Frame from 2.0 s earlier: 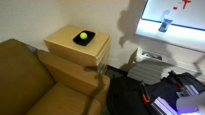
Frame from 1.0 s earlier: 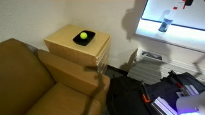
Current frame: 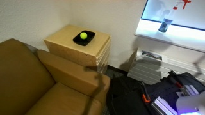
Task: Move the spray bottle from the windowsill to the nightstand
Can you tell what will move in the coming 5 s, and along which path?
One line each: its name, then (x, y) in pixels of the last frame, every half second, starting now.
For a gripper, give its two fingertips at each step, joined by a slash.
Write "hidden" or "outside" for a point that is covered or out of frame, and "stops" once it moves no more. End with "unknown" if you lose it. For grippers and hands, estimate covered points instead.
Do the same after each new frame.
black robot gripper: outside outside outside outside outside outside (175, 3)/(171, 0) (179, 3)/(174, 0) (181, 3)/(176, 0) stops

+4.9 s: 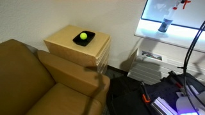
white spray bottle with red trigger: (170, 17) (170, 17) (170, 17) (172, 17) (180, 13) (195, 5) (197, 2) (190, 3) (180, 3) (168, 2) (146, 3)
black robot gripper: (182, 3)/(177, 0) (177, 5)/(174, 1) (179, 6)/(177, 4) (180, 6)/(179, 5) outside outside outside outside outside outside outside

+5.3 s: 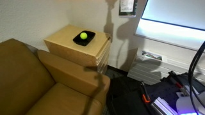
white spray bottle with red trigger: (128, 4) (121, 6) (111, 11) (104, 17) (101, 19) (101, 21) (101, 22) (101, 23) stops
black robot gripper: outside outside outside outside (103, 3)/(104, 2) (104, 7)/(104, 6) (104, 9)/(105, 7) (104, 10)/(105, 8) (104, 10)/(103, 6) (104, 10)/(100, 5) outside

